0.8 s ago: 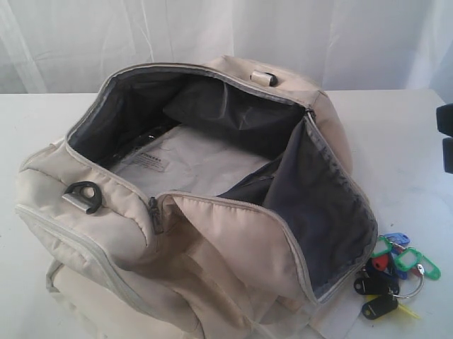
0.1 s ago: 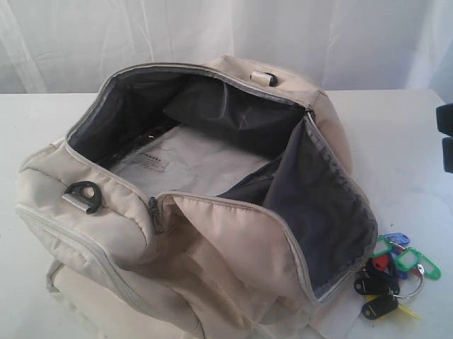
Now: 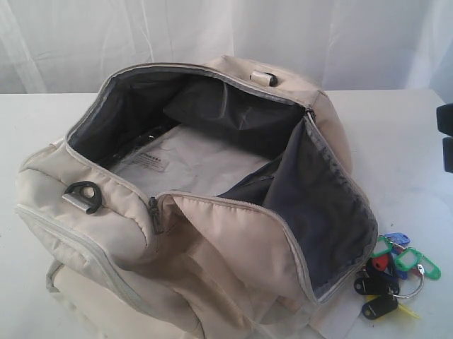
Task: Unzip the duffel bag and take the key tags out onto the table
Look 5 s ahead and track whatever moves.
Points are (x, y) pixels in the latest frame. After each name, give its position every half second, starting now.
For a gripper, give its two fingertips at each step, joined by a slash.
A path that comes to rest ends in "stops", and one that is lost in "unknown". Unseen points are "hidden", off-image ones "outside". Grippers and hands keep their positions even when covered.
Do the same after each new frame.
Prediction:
robot's right gripper: (441, 119)/(441, 119) (441, 119)/(441, 119) outside outside (448, 273)/(448, 273) outside outside stops

